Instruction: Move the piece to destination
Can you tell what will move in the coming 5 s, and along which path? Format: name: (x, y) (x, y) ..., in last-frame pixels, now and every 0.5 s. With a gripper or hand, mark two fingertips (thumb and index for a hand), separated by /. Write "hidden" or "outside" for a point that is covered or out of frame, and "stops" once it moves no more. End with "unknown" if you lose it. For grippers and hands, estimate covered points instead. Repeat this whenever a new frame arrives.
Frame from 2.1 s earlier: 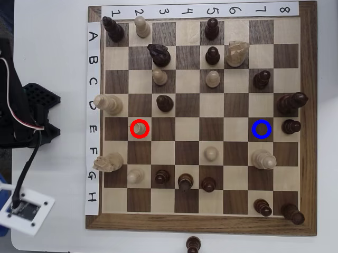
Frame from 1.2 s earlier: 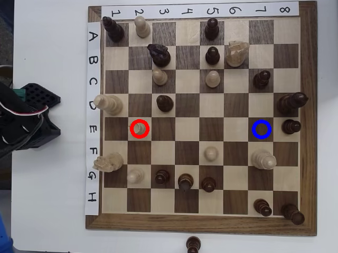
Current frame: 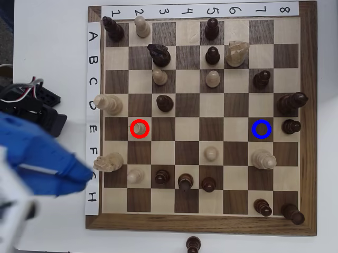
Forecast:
gripper: (93, 179)/(93, 179) (116, 145)/(116, 145) (113, 132)/(113, 132) (120, 126)/(117, 135) (126, 122)/(122, 135) (133, 117)/(129, 134) (140, 118)/(135, 137) (148, 120)/(143, 139) (146, 121)/(141, 139) (143, 120)/(139, 137) (145, 120)/(141, 133)

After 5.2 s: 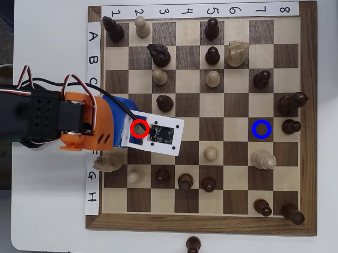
light wooden rook: (138, 128) (138, 128) (138, 130) (140, 132) (161, 132) (186, 133) (211, 134) (235, 132) (258, 129) (262, 129) (262, 129)
gripper: (145, 120)/(142, 133) (145, 120)/(143, 126) (144, 125)/(143, 131) (149, 126)/(148, 132) (164, 126)/(162, 132) (192, 130)/(190, 136) (221, 128)/(219, 135) (248, 120)/(246, 126) (264, 121)/(262, 128) stops

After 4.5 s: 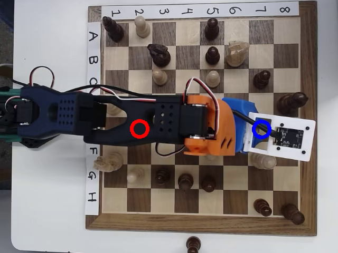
gripper: (266, 123)/(264, 128) (264, 123)/(263, 129) (267, 124)/(266, 129) (273, 122)/(271, 128) (275, 120)/(272, 131) (280, 120)/(277, 132) (276, 120)/(273, 132) (276, 119)/(273, 132) (278, 119)/(275, 133) (238, 128)/(236, 143) (175, 188)/(172, 198)

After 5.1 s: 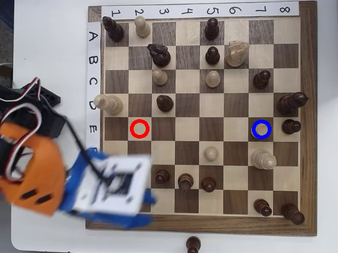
gripper: (159, 204)/(156, 213) outside outside (19, 238)/(19, 238) (25, 225)/(25, 225) (25, 223)/(25, 223) (27, 213)/(27, 213) (28, 204)/(28, 204) stops

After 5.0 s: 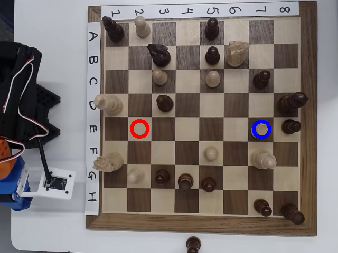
human hand: outside outside outside outside outside outside outside outside (2, 42)/(9, 44) (6, 41)/(15, 44) (12, 35)/(21, 34)

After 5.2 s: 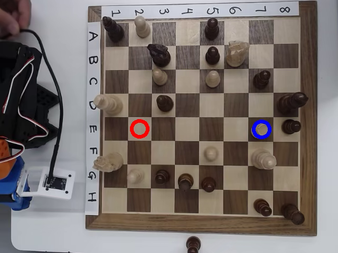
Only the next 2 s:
human hand: (15, 31)/(24, 28) (1, 36)/(5, 31) outside outside outside

